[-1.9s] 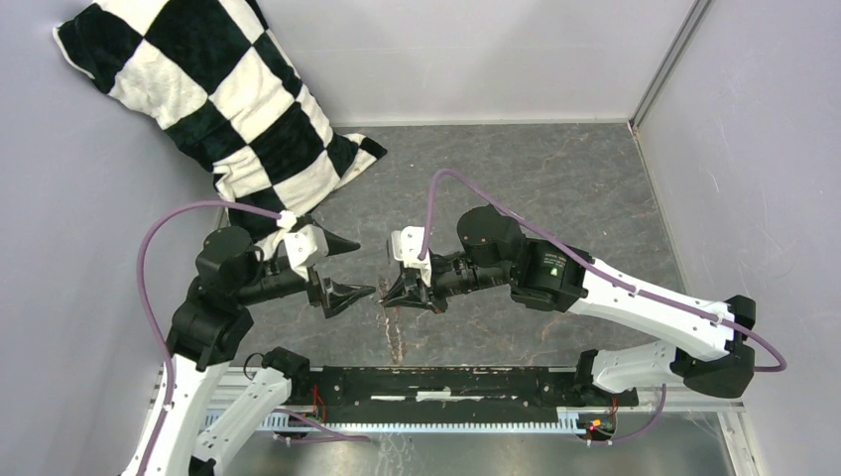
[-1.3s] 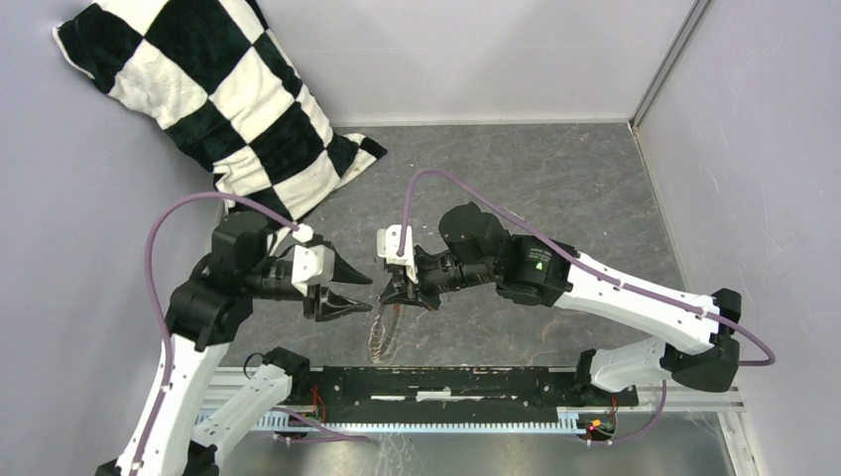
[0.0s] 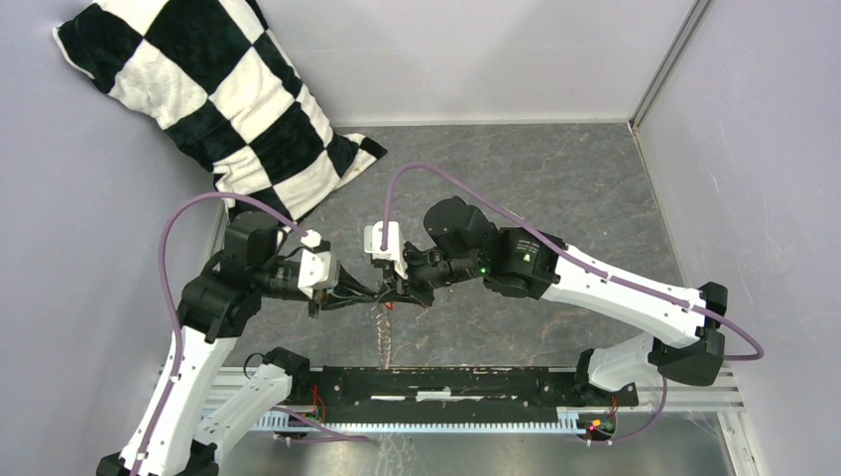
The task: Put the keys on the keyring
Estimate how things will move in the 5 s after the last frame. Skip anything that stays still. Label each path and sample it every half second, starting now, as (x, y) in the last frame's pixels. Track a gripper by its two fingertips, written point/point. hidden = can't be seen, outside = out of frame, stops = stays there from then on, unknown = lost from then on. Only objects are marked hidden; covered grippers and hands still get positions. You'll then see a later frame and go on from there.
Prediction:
large metal keyring with red tag: (384, 327) (381, 314) (385, 301) (384, 310) (381, 313) (388, 300) (380, 320) (369, 350) (371, 348) stops
robot's left gripper: (377, 296)/(377, 296) (379, 293)/(379, 293) (382, 279)/(382, 279) (380, 281)/(380, 281) (379, 278)/(379, 278) (381, 280)/(381, 280) (375, 301)/(375, 301) (365, 323)/(365, 323) stops
robot's right gripper: (377, 299)/(377, 299) (378, 300)/(378, 295) (381, 300)/(383, 272) (406, 286)/(408, 266) (386, 287)/(387, 271) (404, 290)/(416, 238) (443, 272)/(472, 241) (458, 295)/(481, 274) (456, 294)/(465, 276) (452, 292)/(455, 277) (454, 290)/(456, 282)

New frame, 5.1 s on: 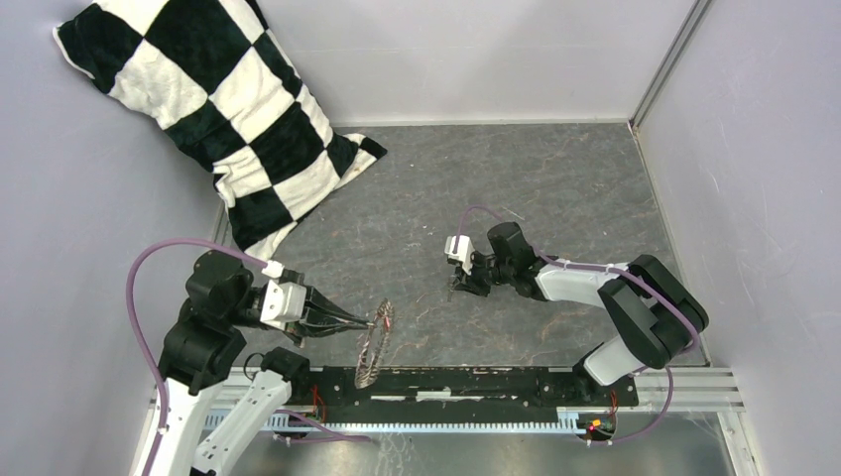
large metal keyring with red tag: (374, 343) (370, 351) (369, 356) (368, 362) (370, 358) (372, 353) (374, 349) stops
robot's left gripper: (369, 323)/(369, 323) (366, 330)/(366, 330) (364, 340)/(364, 340) (364, 340)/(364, 340) (364, 339)/(364, 339) (364, 339)/(364, 339) (367, 336)/(367, 336) (369, 331)/(369, 331) stops
robot's right gripper: (453, 286)/(453, 285) (449, 280)/(449, 280) (434, 277)/(434, 277) (435, 275)/(438, 258) (462, 267)/(490, 240) (477, 266)/(499, 244) (473, 280)/(485, 258) (452, 286)/(455, 270) (453, 287)/(454, 278) stops

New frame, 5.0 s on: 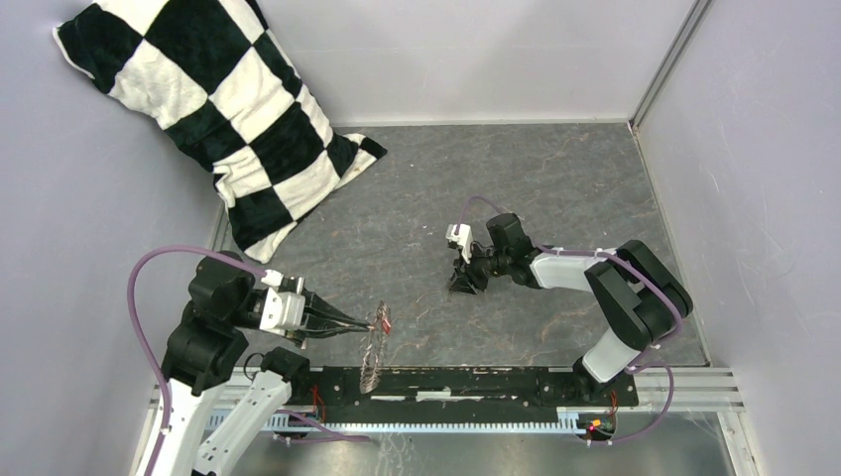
large metal keyring with red tag: (374, 347) (377, 339) (377, 339) (374, 345) (372, 348) (373, 344) (374, 344) (377, 346) (380, 340) (383, 334) (386, 329)
small silver key: (449, 289) (449, 289) (449, 289) (449, 289) (450, 289) (452, 290) (442, 287) (426, 285) (415, 296) (405, 306) (396, 316)
robot's left gripper: (370, 326)/(370, 326) (369, 327)/(369, 327) (369, 327)/(369, 327) (369, 326)/(369, 326) (369, 326)/(369, 326) (368, 324)/(368, 324) (369, 325)/(369, 325) (376, 326)/(376, 326) (382, 320)/(382, 320) (383, 311)/(383, 311) (382, 309)/(382, 309)
robot's right gripper: (449, 288)/(451, 281) (449, 283)/(449, 283) (448, 269)/(452, 259) (450, 284)/(459, 267) (451, 285)/(457, 275) (452, 283)/(453, 281) (451, 277)/(451, 277) (446, 278)/(446, 278) (431, 294)/(431, 294) (408, 309)/(408, 309) (400, 315)/(400, 315)

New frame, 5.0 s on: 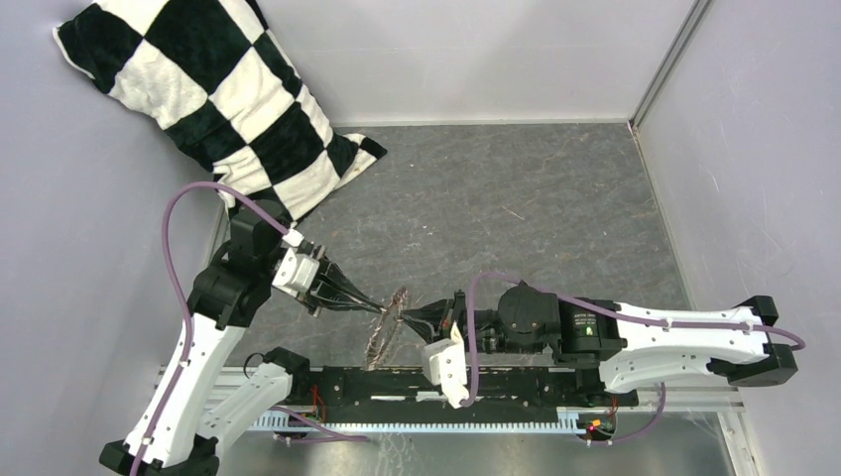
robot's right gripper: (400, 315)/(400, 315) (395, 303)/(395, 303) (396, 302)/(396, 302) (397, 302)/(397, 302) (396, 304)/(396, 304) (395, 303)/(395, 303) (394, 303)/(394, 303) (390, 305)/(390, 305) (388, 303)/(388, 303) (392, 302)/(392, 302) (394, 310)/(394, 310)

